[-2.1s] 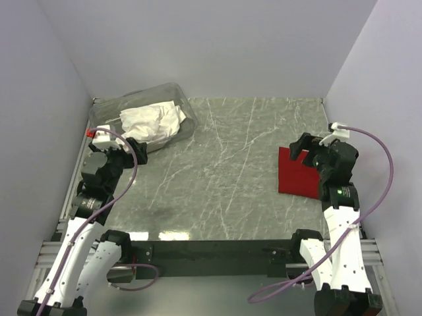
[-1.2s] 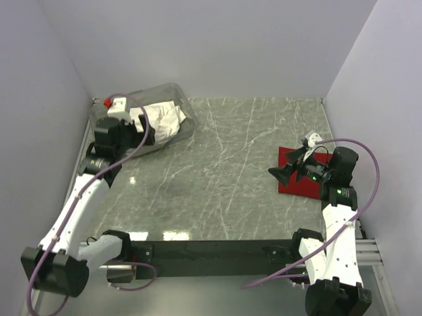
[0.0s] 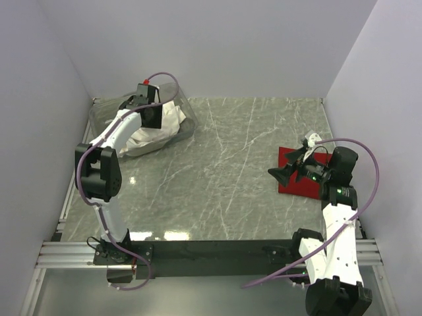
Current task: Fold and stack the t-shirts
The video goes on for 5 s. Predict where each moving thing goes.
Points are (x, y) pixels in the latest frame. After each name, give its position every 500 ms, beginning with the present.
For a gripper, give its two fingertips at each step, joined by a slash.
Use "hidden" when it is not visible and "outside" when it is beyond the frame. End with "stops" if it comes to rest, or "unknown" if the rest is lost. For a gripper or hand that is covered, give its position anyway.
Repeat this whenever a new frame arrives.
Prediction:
white t-shirt with red print: (148, 128) (148, 128) (148, 128) (148, 128) (148, 128) (145, 105) (143, 79) (165, 104) (189, 132) (212, 160) (212, 167)
robot's left gripper: (145, 125)/(157, 126) (149, 123)/(149, 123) (133, 105)/(151, 106) (136, 125)/(154, 126) (145, 124)/(145, 124) (133, 98)/(133, 98) (117, 4)/(117, 4) outside outside (213, 92)/(215, 92) (167, 117)/(191, 123)

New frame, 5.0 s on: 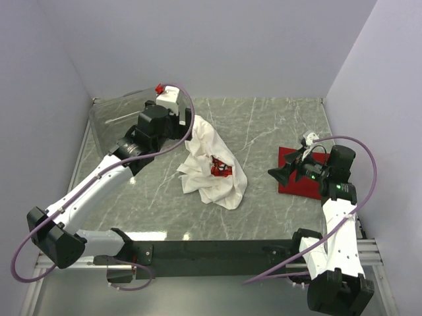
white t-shirt with red print: (212, 167) (212, 167) (212, 167) (212, 167) (212, 165) (214, 165) (216, 175) stops
clear plastic bin: (142, 121) (142, 121) (142, 121) (142, 121) (142, 121) (142, 121) (142, 121) (142, 121) (137, 125) (119, 137) (104, 136)
robot's left gripper: (167, 117)/(191, 123) (148, 128)/(168, 134) (148, 139)/(170, 141) (133, 150)/(157, 150) (131, 150)/(155, 150) (131, 151)/(155, 150) (136, 152)/(160, 152) (145, 138)/(165, 149) (146, 137)/(159, 148) (150, 146)/(152, 148) (138, 133)/(140, 133)
robot's right gripper: (268, 170)/(282, 157) (268, 170)/(281, 157) (245, 171)/(255, 157) (207, 159)/(223, 149) (215, 145)/(215, 145) (237, 137)/(237, 137) (230, 154)/(238, 140) (250, 197)/(252, 177) stops

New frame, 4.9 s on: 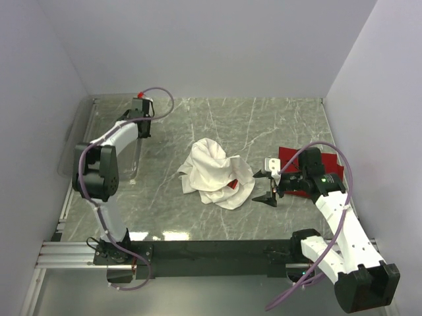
clear plastic bin: (104, 137) (104, 131) (104, 127) stops
robot's left gripper: (139, 134)/(142, 135) (139, 124)/(141, 124) (136, 121)/(143, 123) (119, 111)/(142, 111) (175, 151)/(193, 159) (199, 185)/(215, 198) (214, 180)/(228, 190) (223, 179)/(223, 179) (217, 160)/(217, 160) (208, 145)/(208, 145) (210, 136)/(210, 136)
robot's right gripper: (252, 198)/(253, 177) (252, 198)/(253, 177) (252, 198)/(253, 177) (251, 193)/(254, 175) (251, 177)/(260, 167) (253, 176)/(263, 167) (254, 177)/(263, 168) (254, 177)/(263, 168) (251, 178)/(260, 169) (247, 182)/(253, 172) (241, 180)/(246, 169)

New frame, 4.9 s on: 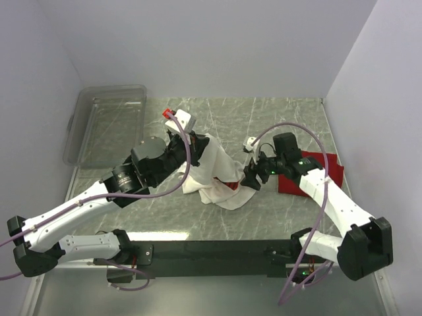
white t-shirt with red print: (216, 174) (218, 166) (229, 133) (224, 150) (210, 167) (205, 170) (211, 164) (206, 153) (206, 158) stops
robot's left gripper: (210, 137)/(210, 137) (200, 123)/(200, 123) (145, 88)/(145, 88) (137, 87)/(137, 87) (153, 113)/(153, 113) (146, 115)/(146, 115) (155, 112)/(155, 112) (145, 95)/(159, 91) (154, 116)/(171, 113) (162, 192)/(173, 186) (165, 198)/(173, 191)
robot's right gripper: (241, 183)/(246, 169) (254, 156)/(254, 156) (298, 83)/(298, 83) (304, 88)/(304, 88) (266, 113)/(266, 113) (241, 138)/(241, 138) (240, 112)/(240, 112) (232, 89)/(248, 83) (253, 169)/(263, 161) (248, 187)/(256, 181) (246, 189)/(253, 184)

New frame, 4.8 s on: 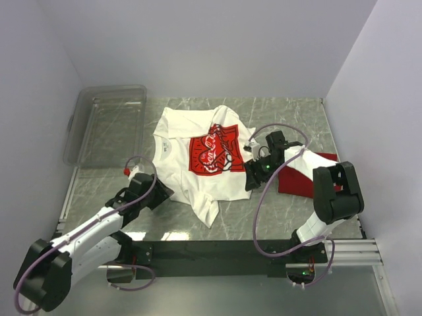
white t-shirt with red print: (206, 158) (206, 158) (206, 158) (200, 159) (196, 159) (196, 159) (196, 160) (193, 161) stops
robot's left gripper: (164, 198)/(172, 192) (171, 193)/(175, 189) (168, 188)/(168, 188) (165, 193)/(165, 193) (165, 194)/(165, 194) (165, 194)/(165, 194) (164, 191)/(164, 191) stops
robot's right gripper: (246, 189)/(253, 184) (247, 188)/(255, 183) (248, 187)/(254, 184) (240, 157)/(240, 157) (214, 186)/(218, 176) (238, 184)/(244, 174) (239, 171)/(239, 171) (217, 104)/(226, 99) (235, 141)/(248, 134) (223, 147)/(234, 146) (224, 138)/(224, 138)

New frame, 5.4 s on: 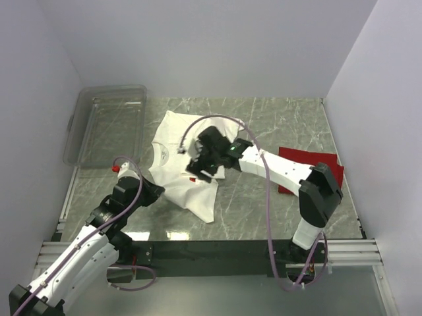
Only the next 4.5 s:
white t-shirt with red print: (192, 160) (192, 160) (192, 160) (192, 160) (197, 160) (206, 171) (214, 181) (212, 187) stops
robot's left gripper: (163, 188)/(163, 188) (163, 189)/(163, 189) (163, 189)/(163, 189) (163, 188)/(163, 188) (160, 192)/(160, 192) (150, 190)/(150, 190) (144, 197)/(144, 197) (136, 193)/(146, 184) (169, 166)/(184, 163) (196, 161)/(208, 162)
robot's right gripper: (199, 177)/(205, 163) (220, 162)/(230, 157) (216, 176)/(226, 172) (220, 175)/(222, 175) (249, 172)/(249, 172) (290, 186)/(290, 186) (311, 204)/(311, 204) (299, 202)/(309, 188) (264, 156)/(274, 151) (256, 145)/(264, 144)

